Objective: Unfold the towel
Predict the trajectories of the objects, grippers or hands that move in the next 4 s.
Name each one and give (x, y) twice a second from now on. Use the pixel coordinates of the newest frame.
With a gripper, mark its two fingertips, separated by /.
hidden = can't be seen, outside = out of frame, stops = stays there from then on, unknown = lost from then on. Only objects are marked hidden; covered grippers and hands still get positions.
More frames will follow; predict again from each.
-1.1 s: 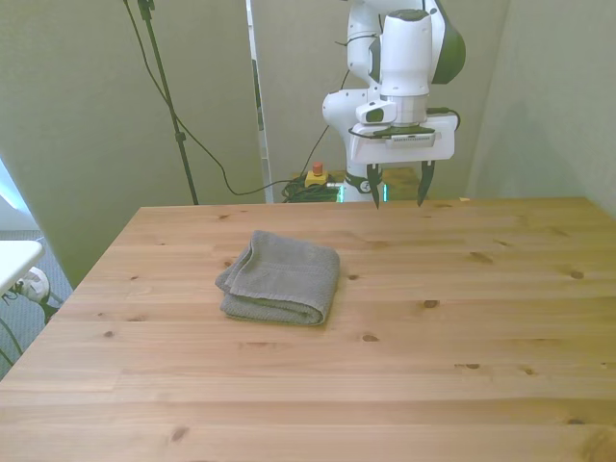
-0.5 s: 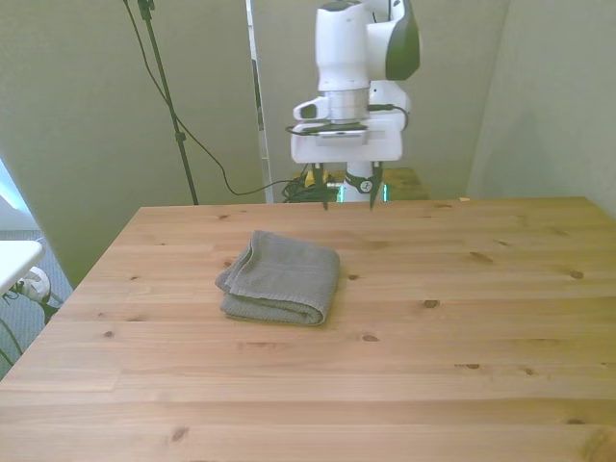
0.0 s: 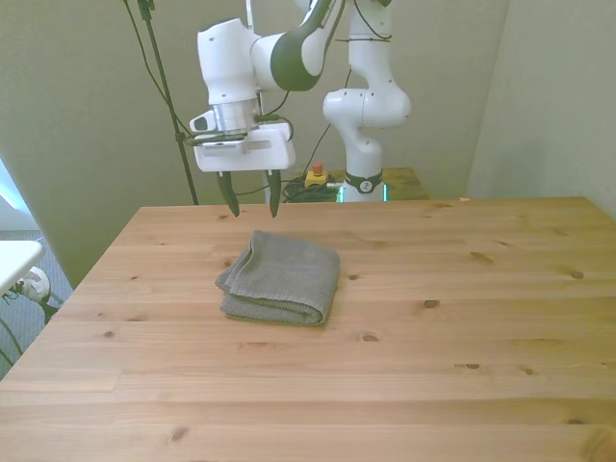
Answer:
gray towel: (282, 279) (282, 279) (282, 279) (282, 279) (282, 279) (287, 278) (292, 277) (313, 279) (345, 283)
gripper: (239, 212)/(273, 212) (231, 236)/(264, 230) (245, 242)/(275, 229) (242, 244)/(272, 229) (247, 244)/(272, 231) (253, 240)/(261, 236) (278, 219)/(278, 219) (376, 208)/(376, 208) (423, 229)/(423, 229)

